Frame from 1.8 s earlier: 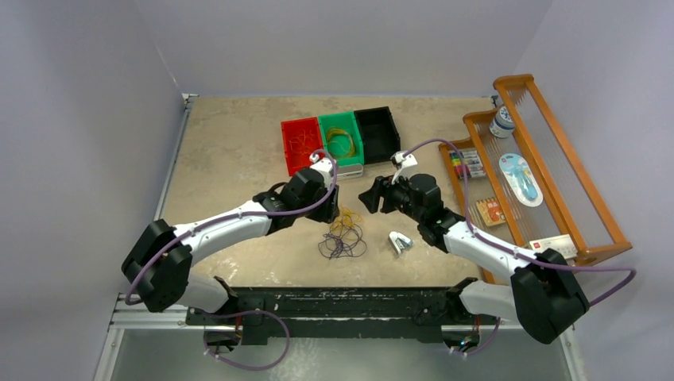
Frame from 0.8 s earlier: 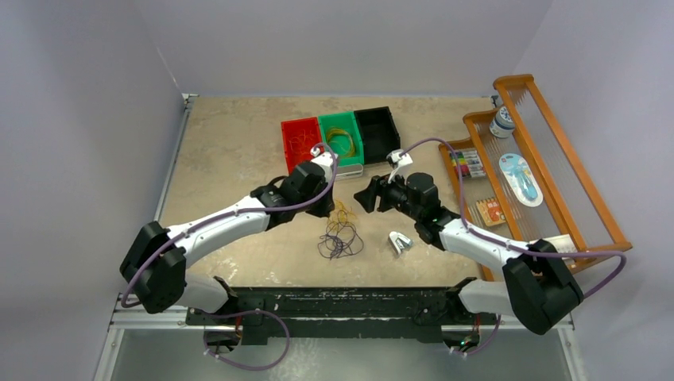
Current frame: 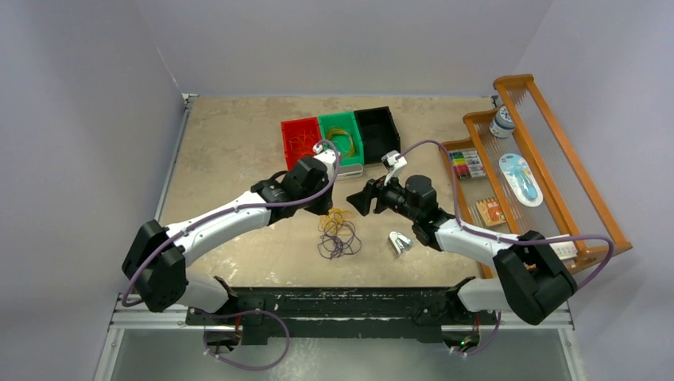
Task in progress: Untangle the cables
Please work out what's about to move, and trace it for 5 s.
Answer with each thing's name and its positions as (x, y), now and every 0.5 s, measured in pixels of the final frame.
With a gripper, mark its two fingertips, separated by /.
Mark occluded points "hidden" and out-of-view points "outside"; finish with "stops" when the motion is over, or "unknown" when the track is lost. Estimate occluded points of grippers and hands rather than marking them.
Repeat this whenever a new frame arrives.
long yellow cable: (335, 218) (336, 219) (336, 219) (336, 220) (336, 220) (336, 219) (335, 211) (335, 209) (336, 205) (335, 194) (332, 184)
robot's left gripper: (330, 204)/(331, 205) (320, 207)/(330, 210) (314, 220)/(323, 223) (317, 219)/(324, 221) (319, 218)/(324, 220) (320, 218)/(321, 218) (327, 199)/(328, 199) (329, 199)/(330, 199) (336, 192)/(337, 192) (326, 163)/(327, 164) (316, 127)/(317, 127)
robot's right gripper: (347, 197)/(362, 188) (347, 197)/(362, 188) (347, 198)/(362, 189) (346, 199)/(361, 190) (346, 200)/(360, 191) (345, 200)/(360, 191) (337, 200)/(352, 188) (330, 198)/(345, 185) (320, 191)/(333, 180) (327, 199)/(334, 194) (334, 206)/(340, 203)

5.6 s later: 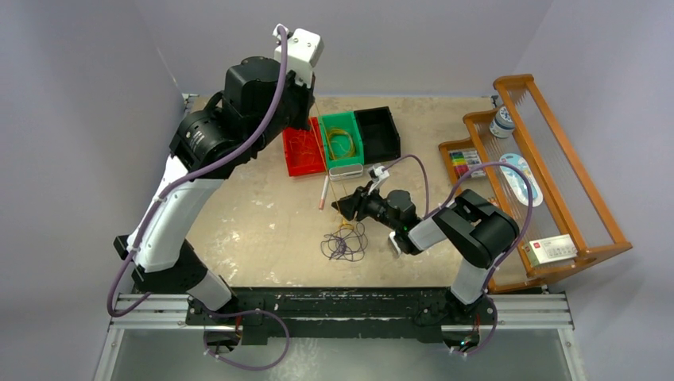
long yellow cable: (330, 170) (325, 151) (315, 120) (298, 111) (301, 111) (303, 112) (304, 112) (304, 112) (306, 113) stops
short yellow cable: (344, 219) (352, 217) (353, 213) (337, 205) (334, 203) (330, 201) (328, 199) (326, 198) (329, 199) (335, 202) (340, 205)
robot's left gripper: (311, 95)/(312, 96) (299, 66)/(301, 66) (262, 39)/(264, 39) (262, 41)/(264, 41) (263, 41)/(265, 41) (274, 44)/(276, 44) (281, 47)/(283, 48) (282, 47)/(283, 48) (283, 48)/(284, 48) (279, 49)/(281, 50) (268, 37)/(270, 37)
robot's right gripper: (333, 203)/(340, 199) (342, 210)/(349, 207) (349, 206)/(354, 205) (358, 208)/(358, 208) (342, 195)/(353, 187) (327, 191)/(338, 176) (322, 192)/(332, 176) (312, 191)/(321, 177) (312, 187)/(312, 187) (340, 212)/(340, 212) (347, 221)/(347, 221)

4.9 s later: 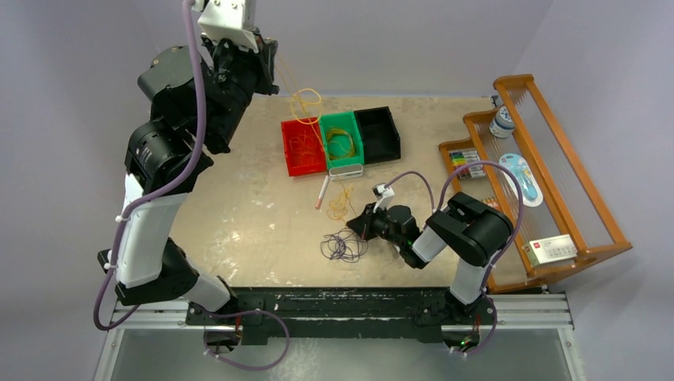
long yellow cable: (311, 118) (288, 111) (198, 79) (254, 85) (292, 97) (304, 108) (307, 108) (314, 110) (326, 121) (339, 132) (346, 138)
robot's left gripper: (272, 39)/(274, 39) (231, 17)/(233, 17) outside (222, 20)/(224, 20) (259, 24)/(262, 24) (278, 32)/(280, 32) (286, 35)/(288, 35) (291, 39)/(293, 39) (309, 60)/(310, 60) (324, 90)/(326, 90) (325, 102)/(326, 102)
robot's right gripper: (347, 221)/(347, 221) (346, 221)/(346, 221) (346, 221)/(346, 221) (351, 205)/(357, 201) (355, 192)/(371, 179) (328, 187)/(339, 161) (314, 175)/(324, 147) (313, 156)/(314, 155) (328, 160)/(328, 160) (352, 155)/(352, 155) (371, 143)/(371, 143)

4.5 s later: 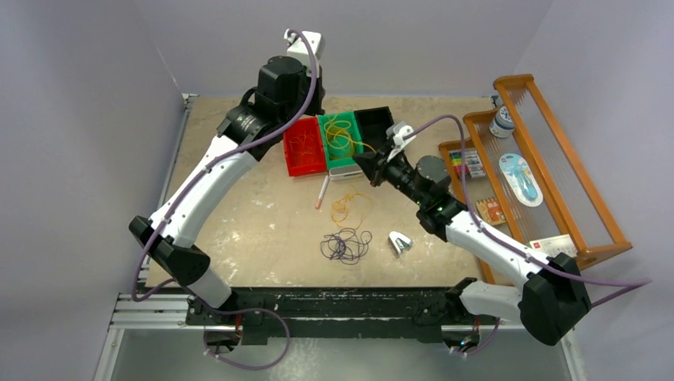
robot's left gripper: (324, 91)/(325, 91) (325, 103)/(326, 103) (331, 108)/(332, 108) (331, 105)/(332, 105) (329, 117)/(333, 117) (318, 124)/(325, 124) (288, 113)/(297, 113) (286, 122)/(295, 122) stops
robot's right gripper: (354, 155)/(354, 155) (371, 143)/(371, 143) (366, 137)/(366, 137) (359, 126)/(359, 126) (357, 127)/(357, 127) (350, 123)/(350, 123) (347, 117)/(347, 117) (336, 122)/(340, 120) (333, 121)/(345, 115) stops

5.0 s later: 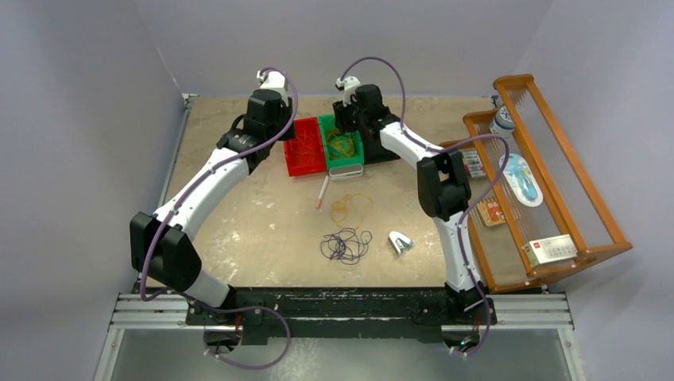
robot's left gripper: (284, 123)/(292, 124) (285, 124)/(293, 124) (285, 124)/(293, 124) (285, 124)/(293, 124) (285, 124)/(293, 124) (285, 124)/(293, 124) (282, 124)/(295, 124) (287, 131)/(302, 131) (340, 185)/(351, 188) (348, 204)/(359, 207) (347, 209)/(356, 213)
robot's right gripper: (337, 124)/(346, 119) (337, 126)/(347, 121) (340, 114)/(351, 107) (339, 122)/(350, 116) (340, 123)/(346, 120) (338, 131)/(339, 130) (337, 117)/(349, 109) (354, 136)/(369, 128) (374, 190)/(388, 189) (384, 189)/(398, 192) (383, 189)/(397, 191)

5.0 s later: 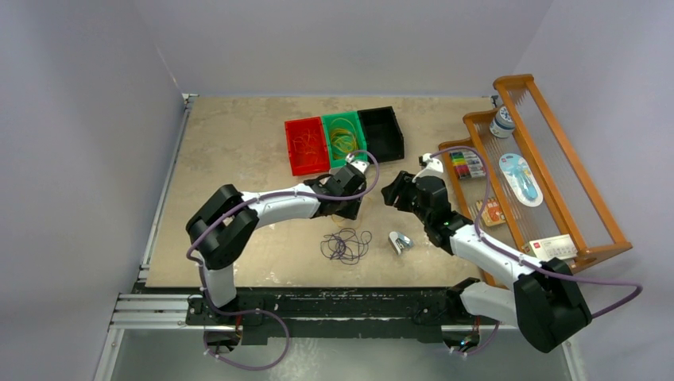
short yellow cable: (347, 211) (346, 209) (345, 208) (341, 198) (335, 184) (336, 179) (337, 177) (337, 171) (333, 155) (329, 151) (336, 143)
robot's left gripper: (347, 209)/(356, 212) (350, 205)/(357, 207) (352, 200)/(353, 200) (351, 178)/(352, 178) (343, 160)/(344, 160) (344, 153)/(345, 153) (346, 151)/(347, 151) (347, 154)/(348, 155) (319, 142)/(321, 143) (296, 138)/(298, 138) (298, 128)/(299, 128)
robot's right gripper: (383, 189)/(397, 191) (382, 190)/(396, 193) (381, 187)/(395, 188) (382, 182)/(396, 183) (373, 183)/(387, 180) (353, 181)/(366, 169) (342, 178)/(352, 165) (340, 169)/(341, 167) (365, 154)/(365, 154) (386, 157)/(386, 157) (389, 151)/(389, 151)

